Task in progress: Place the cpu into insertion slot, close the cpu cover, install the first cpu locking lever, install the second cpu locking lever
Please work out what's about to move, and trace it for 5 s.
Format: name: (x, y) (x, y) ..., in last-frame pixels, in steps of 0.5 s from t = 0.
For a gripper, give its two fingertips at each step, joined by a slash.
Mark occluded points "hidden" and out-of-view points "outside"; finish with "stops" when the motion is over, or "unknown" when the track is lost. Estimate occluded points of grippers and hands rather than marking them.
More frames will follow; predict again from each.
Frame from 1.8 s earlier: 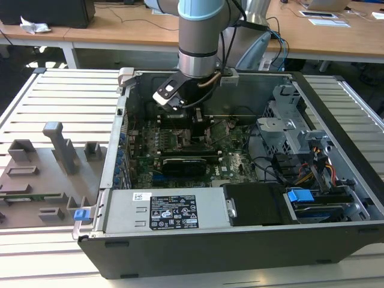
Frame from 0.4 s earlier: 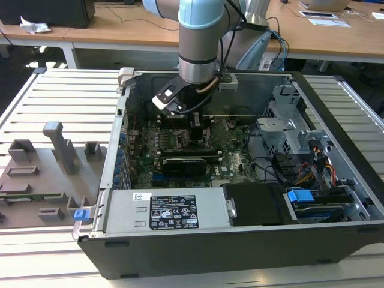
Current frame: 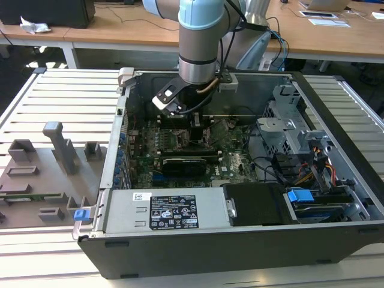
gripper: (193, 146)/(192, 134) (193, 146)/(192, 134) (193, 145)/(192, 132) (193, 143)/(192, 131) (190, 139)/(190, 138) (189, 139)/(189, 139) (189, 140)/(189, 140) (194, 141)/(194, 140) (196, 140)/(196, 139) (196, 137)/(196, 137) (197, 135)/(197, 135)

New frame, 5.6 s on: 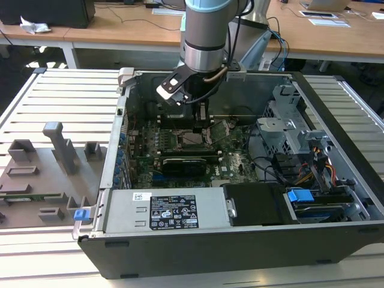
gripper: (197, 132)/(197, 132) (197, 129)/(197, 128) (198, 125)/(198, 125) (198, 120)/(198, 120) (199, 117)/(199, 117) (199, 114)/(199, 113) (199, 114)/(199, 113) (199, 114)/(199, 113) (206, 114)/(206, 114) (214, 114)/(214, 114) (225, 114)/(225, 114)

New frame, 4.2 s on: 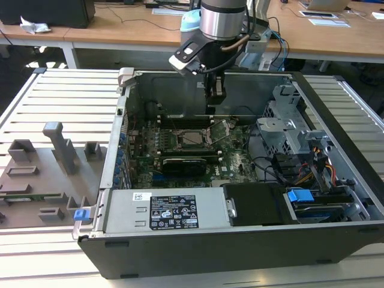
gripper: (210, 114)/(210, 114) (219, 114)/(219, 114) (228, 114)/(228, 114) (236, 114)/(236, 114) (238, 115)/(238, 115) (238, 118)/(237, 118) (237, 120)/(237, 119) (237, 122)/(236, 121) (236, 124)/(236, 124) (235, 127)/(235, 127) (234, 130)/(234, 130)

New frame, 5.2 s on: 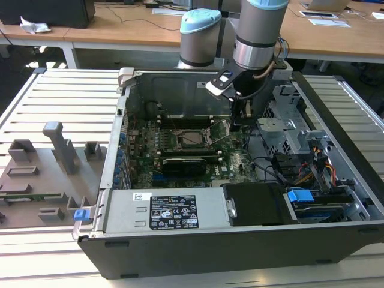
metal CPU cover: (218, 131) (218, 131) (218, 131) (218, 131) (218, 131) (218, 131) (217, 131) (215, 130) (214, 129) (211, 129) (209, 128)
gripper: (234, 131)/(234, 131) (233, 132)/(233, 132) (233, 131)/(233, 131) (236, 131)/(236, 130) (237, 131)/(237, 131) (235, 130)/(235, 130) (230, 130)/(230, 130) (227, 130)/(227, 130) (224, 130)/(224, 130) (220, 130)/(220, 130) (217, 130)/(217, 130)

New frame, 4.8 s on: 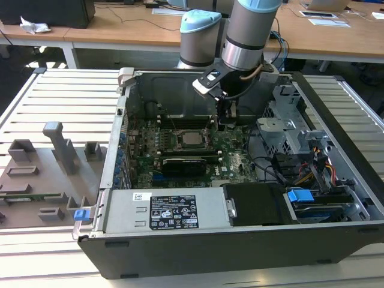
metal CPU cover: (210, 128) (208, 128) (206, 128) (198, 134) (193, 138) stops
gripper: (218, 130)/(218, 130) (216, 130)/(216, 130) (213, 130)/(213, 130) (210, 130)/(210, 130) (208, 130)/(208, 130) (205, 130)/(205, 130) (203, 130)/(203, 130) (200, 130)/(200, 130) (195, 132)/(195, 131) (183, 134)/(183, 134) (179, 138)/(179, 137)

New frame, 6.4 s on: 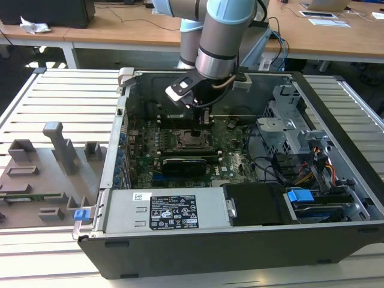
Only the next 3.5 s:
gripper: (196, 136)/(195, 135) (202, 136)/(202, 135) (204, 136)/(204, 135) (204, 134)/(204, 133) (205, 132)/(205, 132) (206, 127)/(206, 126) (207, 121)/(207, 121) (207, 121)/(207, 121)

